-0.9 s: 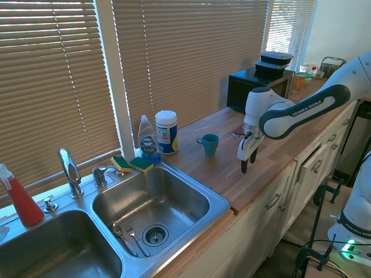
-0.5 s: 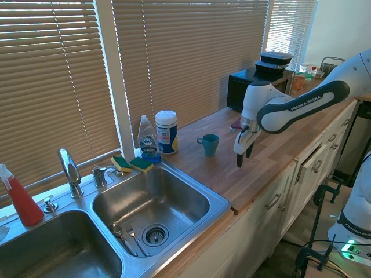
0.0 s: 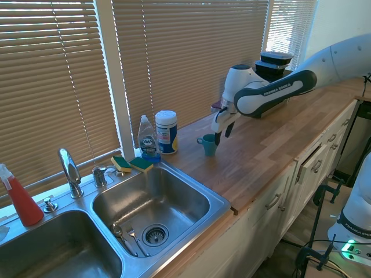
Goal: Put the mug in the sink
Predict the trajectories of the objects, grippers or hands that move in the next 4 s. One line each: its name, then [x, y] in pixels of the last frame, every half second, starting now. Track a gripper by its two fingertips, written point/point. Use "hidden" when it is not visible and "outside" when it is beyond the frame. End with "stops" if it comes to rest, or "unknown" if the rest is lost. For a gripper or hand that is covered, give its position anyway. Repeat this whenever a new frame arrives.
teal mug: [210, 145] [210, 145] [210, 145] [210, 145] [211, 146] [211, 143] [196, 153] [174, 182] [166, 214]
robot gripper: [217, 145]/[227, 137] [204, 148]/[215, 139] [203, 156]/[212, 148] [205, 155]/[210, 150] [207, 155]/[209, 152] [206, 151]/[208, 149] [191, 161]/[192, 159] [169, 192]/[171, 189] [161, 223]/[164, 220]

